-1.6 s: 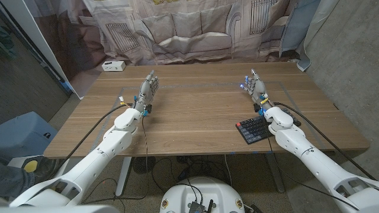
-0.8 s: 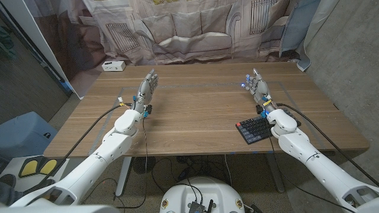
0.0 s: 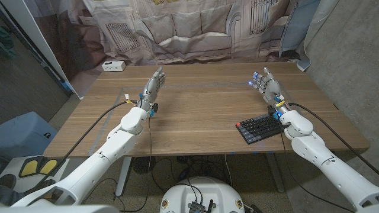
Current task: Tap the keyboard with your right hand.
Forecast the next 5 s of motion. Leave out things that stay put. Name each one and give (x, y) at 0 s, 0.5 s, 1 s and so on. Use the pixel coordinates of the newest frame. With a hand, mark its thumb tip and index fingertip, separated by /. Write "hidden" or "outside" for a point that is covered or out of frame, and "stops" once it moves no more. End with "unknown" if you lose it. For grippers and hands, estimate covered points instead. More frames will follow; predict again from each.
left robot hand: (161, 67)/(164, 73) (163, 65)/(167, 71) (165, 63)/(169, 69) (165, 64)/(169, 70) (165, 65)/(169, 71) (166, 65)/(170, 72) (167, 66)/(171, 72) (167, 67)/(171, 73) (168, 67)/(172, 74) stops
right robot hand: (265, 67)/(255, 73) (271, 67)/(259, 72) (276, 66)/(263, 71) (278, 69)/(265, 74) (281, 73)/(268, 78) (285, 76)/(271, 81) (289, 80)/(275, 84) (293, 85)/(278, 89) (297, 90)/(283, 93) (299, 95)/(286, 97) (299, 99)/(288, 99)

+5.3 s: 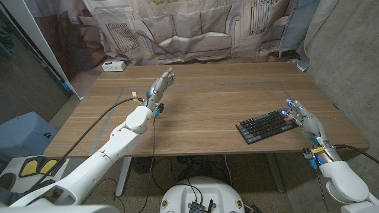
right robot hand: (296, 101)/(287, 100) (292, 102)/(287, 99) (287, 105)/(287, 98) (282, 108)/(286, 98) (277, 111)/(286, 98) (274, 114)/(284, 99) (272, 114)/(283, 101) (271, 114)/(280, 103) (270, 114)/(278, 105) (269, 114)/(277, 107) (267, 115)/(276, 109)

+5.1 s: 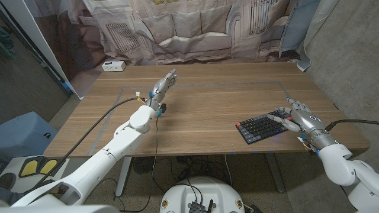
right robot hand: (267, 115)/(275, 109) (266, 117)/(275, 111) (265, 118)/(274, 113) (265, 118)/(274, 114) (265, 119)/(274, 116) stops

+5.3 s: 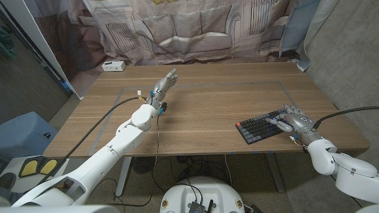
left robot hand: (175, 69)/(177, 76) (176, 69)/(177, 76) (176, 69)/(177, 76) (176, 69)/(178, 76) (175, 69)/(177, 76) (174, 69)/(177, 76) (173, 68)/(176, 75) (172, 68)/(175, 74) (170, 68)/(174, 74) stops
right robot hand: (266, 119)/(275, 118) (266, 117)/(275, 117) (266, 116)/(277, 110) (267, 115)/(279, 99) (267, 114)/(280, 98) (267, 112)/(280, 97) (265, 108)/(278, 94) (262, 103)/(274, 91) (260, 99)/(271, 88) (258, 95)/(267, 85) (256, 90)/(263, 83)

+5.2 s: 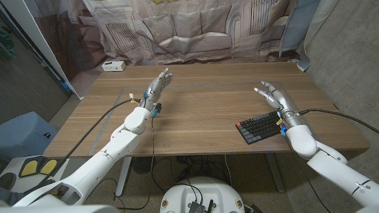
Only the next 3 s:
right robot hand: (255, 89)/(262, 82) (253, 84)/(258, 81) (254, 80)/(255, 80) (254, 77)/(253, 78) (254, 74)/(250, 77) (254, 73)/(247, 77) (253, 73)/(245, 77)

